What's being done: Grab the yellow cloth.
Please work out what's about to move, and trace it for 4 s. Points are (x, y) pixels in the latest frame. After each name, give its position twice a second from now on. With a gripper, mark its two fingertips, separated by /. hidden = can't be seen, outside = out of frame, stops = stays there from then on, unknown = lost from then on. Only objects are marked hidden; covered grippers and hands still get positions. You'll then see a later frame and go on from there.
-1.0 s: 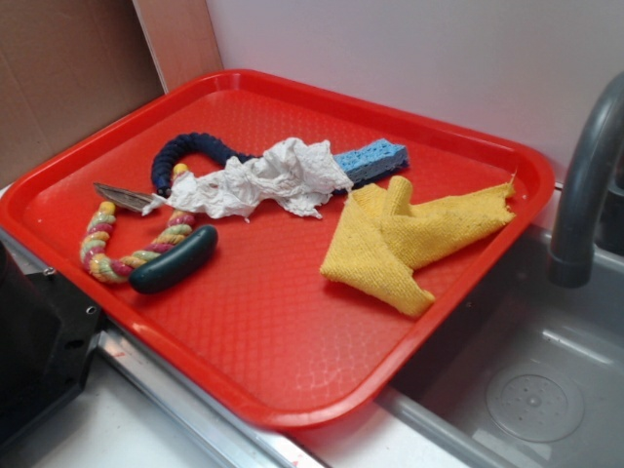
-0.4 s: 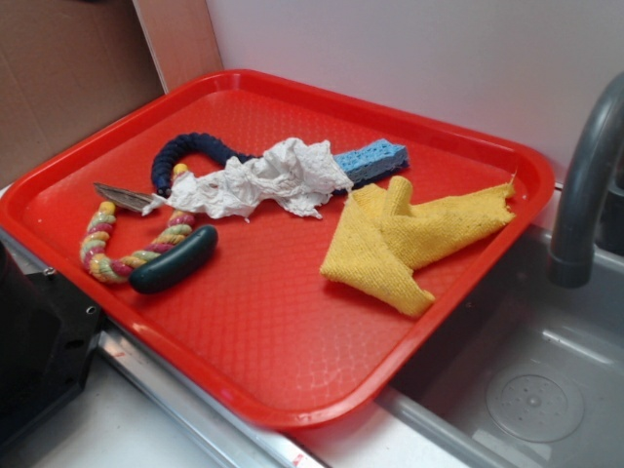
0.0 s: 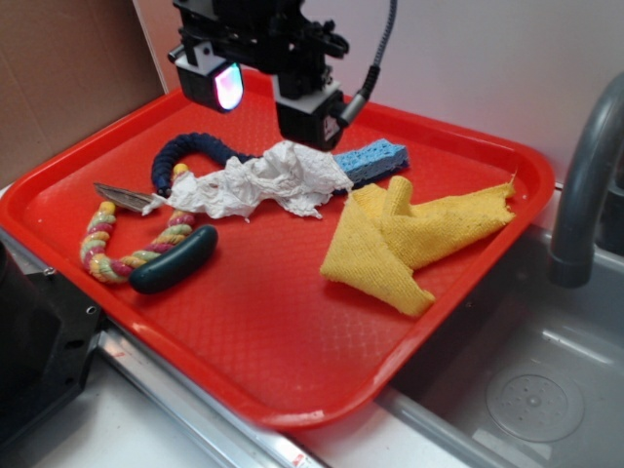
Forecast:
yellow cloth: (404, 239) (404, 239) (404, 239) (404, 240) (403, 240) (401, 238) (401, 239) (397, 242) (353, 244)
robot's right gripper: (224, 99)/(302, 123) (226, 99)/(304, 122) (306, 184)/(382, 205) (357, 212)/(431, 227) (376, 183)/(409, 189) (355, 183)/(415, 195) (351, 209)/(424, 224) (368, 221)/(407, 230) (326, 209)/(348, 216)

